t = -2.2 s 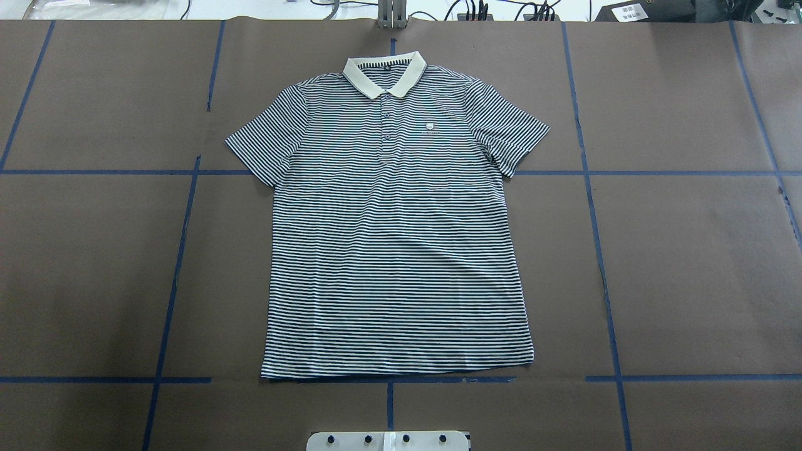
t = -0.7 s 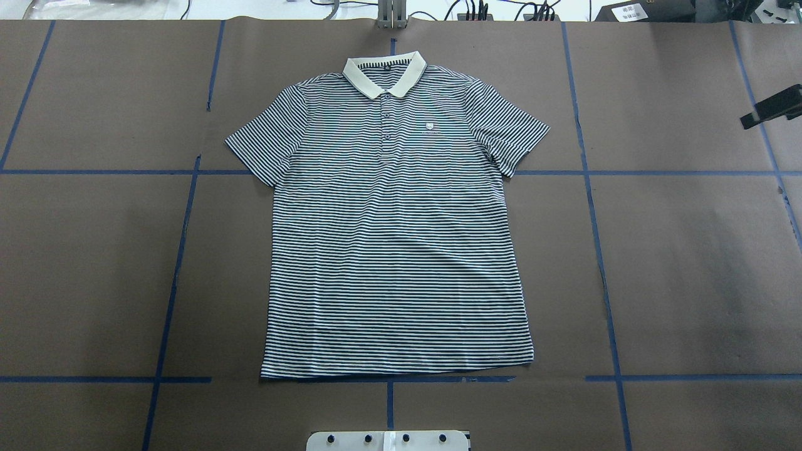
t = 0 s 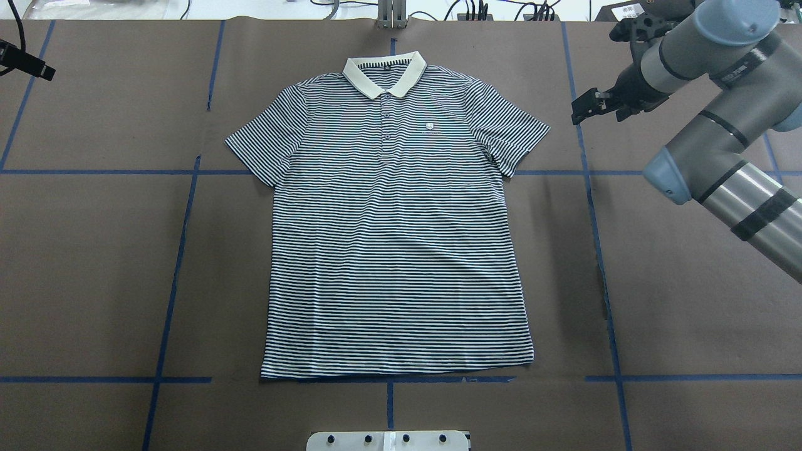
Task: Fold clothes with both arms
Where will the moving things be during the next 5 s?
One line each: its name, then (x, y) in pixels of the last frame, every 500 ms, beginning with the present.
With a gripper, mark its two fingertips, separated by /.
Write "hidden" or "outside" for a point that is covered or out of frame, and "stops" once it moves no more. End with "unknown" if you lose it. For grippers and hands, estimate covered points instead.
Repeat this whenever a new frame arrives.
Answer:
robot's left gripper: (5, 54)/(50, 74) (13, 54)/(59, 71) (12, 53)/(59, 70) (8, 51)/(55, 67) (7, 51)/(53, 67) (7, 51)/(52, 66) (6, 53)/(52, 67) (5, 53)/(51, 68) (6, 53)/(51, 67) (10, 50)/(56, 64) (60, 49)/(107, 56)
robot's right gripper: (571, 121)/(611, 117) (532, 121)/(572, 116) (527, 125)/(566, 119) (526, 129)/(561, 124) (533, 131)/(549, 129) (535, 127)/(536, 127) (514, 119)/(516, 119) (466, 116)/(467, 116) (441, 105)/(442, 104) (435, 107)/(446, 104) (410, 112)/(451, 110)

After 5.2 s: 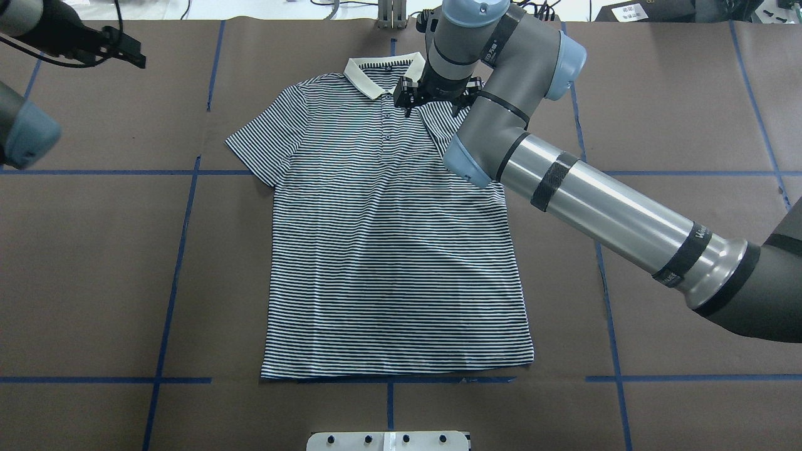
robot's left gripper: (92, 59)/(139, 63) (176, 106)/(219, 102) (201, 131)/(243, 127) (212, 137)/(252, 135) (219, 137)/(250, 135) (238, 136)/(240, 135) (267, 119)/(268, 119) (309, 103)/(311, 103) (338, 123)/(340, 122) (351, 125)/(354, 124) (340, 119)/(369, 112)
robot's right gripper: (409, 114)/(452, 113) (444, 108)/(490, 111) (470, 97)/(516, 102) (472, 96)/(518, 102) (472, 97)/(518, 102) (473, 98)/(519, 103) (474, 98)/(519, 103) (475, 99)/(521, 104) (479, 101)/(524, 106) stops

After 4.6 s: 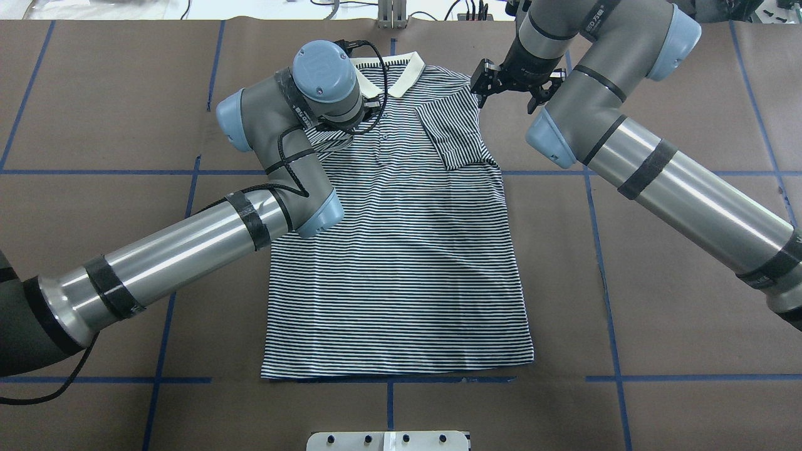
robot's left gripper: (350, 124)/(356, 122) (337, 117)/(373, 109) (307, 126)/(351, 120) (233, 153)/(282, 155) (206, 165)/(257, 168) (207, 161)/(258, 164) (204, 156)/(256, 158) (203, 155)/(255, 157) (204, 156)/(255, 158) (218, 218)/(268, 206) (237, 333)/(283, 310)
robot's right gripper: (481, 106)/(526, 110) (480, 106)/(526, 111) (489, 127)/(535, 132) (521, 229)/(569, 238) (510, 315)/(558, 325) (503, 337)/(550, 346) (505, 343)/(542, 349) (514, 347)/(533, 351) (521, 348)/(521, 348) (517, 340)/(518, 341) (514, 332)/(515, 332)

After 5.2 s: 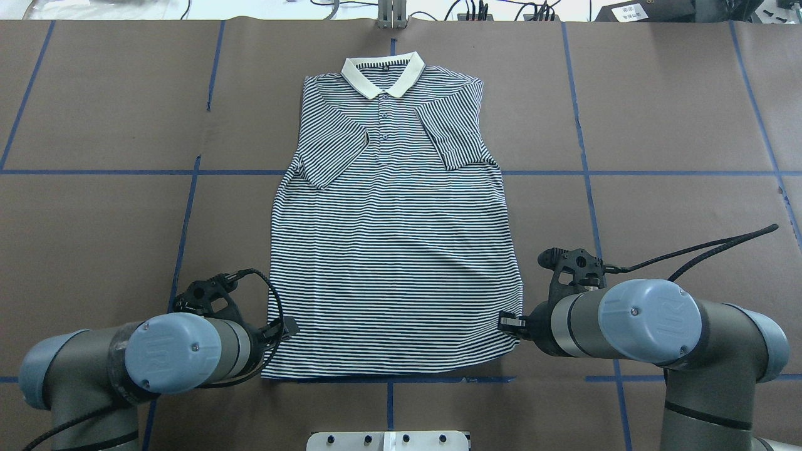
striped polo shirt: (395, 225) (395, 225) (395, 225) (395, 225) (395, 225) (394, 226) (390, 246) (382, 292) (382, 259) (381, 219) (378, 204)
robot's left gripper: (239, 355)/(285, 331) (241, 374)/(285, 350) (244, 377)/(284, 355) (247, 380)/(283, 360) (272, 370)/(273, 369) (276, 369)/(277, 369) (252, 410)/(253, 410) outside (235, 357)/(236, 357) (235, 237)/(236, 237) (250, 164)/(251, 163)
robot's right gripper: (514, 331)/(514, 331) (514, 328)/(515, 328) (513, 327)/(514, 327) (513, 327)/(514, 328) (513, 327)/(514, 327) (513, 334)/(513, 334) (514, 382)/(515, 382) (530, 412)/(531, 412) (514, 312)/(514, 312) (502, 198)/(503, 198) (486, 134)/(487, 134)

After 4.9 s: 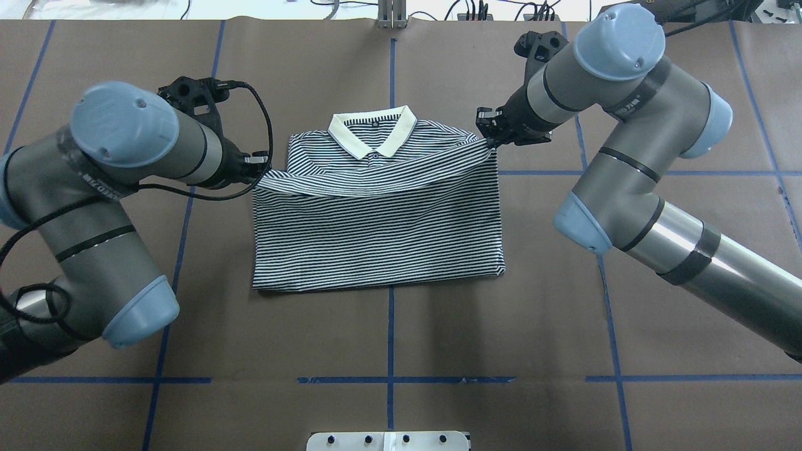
robot's left gripper: (248, 179)/(249, 179) (246, 140)/(246, 140) (247, 136)/(248, 136) (259, 130)/(260, 129) (251, 131)/(271, 126) (239, 126)/(283, 116) (242, 123)/(286, 113) (245, 120)/(290, 109) stops
robot's right gripper: (490, 145)/(490, 145) (485, 124)/(485, 124) (488, 119)/(489, 119) (480, 115)/(481, 116) (473, 116)/(491, 120) (466, 130)/(507, 140) (469, 192)/(512, 205) (470, 235)/(514, 245) (473, 240)/(517, 250) (480, 244)/(504, 249) (496, 250)/(496, 251)

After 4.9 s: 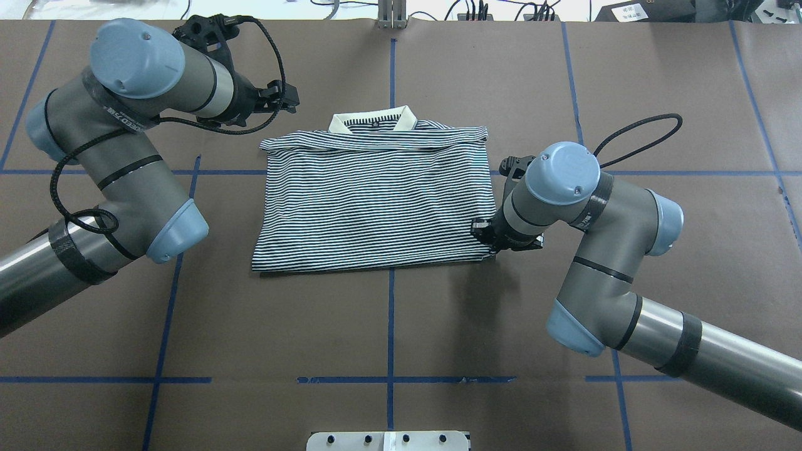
striped polo shirt: (377, 195) (408, 222) (459, 294) (464, 302) (469, 311) (469, 311) (469, 311) (469, 311) (468, 311) (456, 305) (426, 279)
robot's left gripper: (246, 120)/(291, 108) (247, 118)/(292, 106) (249, 118)/(296, 106) (259, 135)/(306, 123) (298, 245)/(341, 223) (313, 321)/(353, 292) (312, 337)/(352, 307) (317, 338)/(347, 316) (332, 329)/(333, 329) (315, 292)/(316, 291) (289, 202)/(290, 202)
robot's right gripper: (492, 248)/(494, 249) (517, 285)/(518, 285) (567, 389)/(568, 389) (558, 419)/(587, 422) (519, 317)/(573, 331) (517, 265)/(570, 284) (518, 262)/(571, 281) (518, 260)/(571, 279) (520, 257)/(573, 276) (522, 255)/(575, 274) (526, 252)/(578, 271)

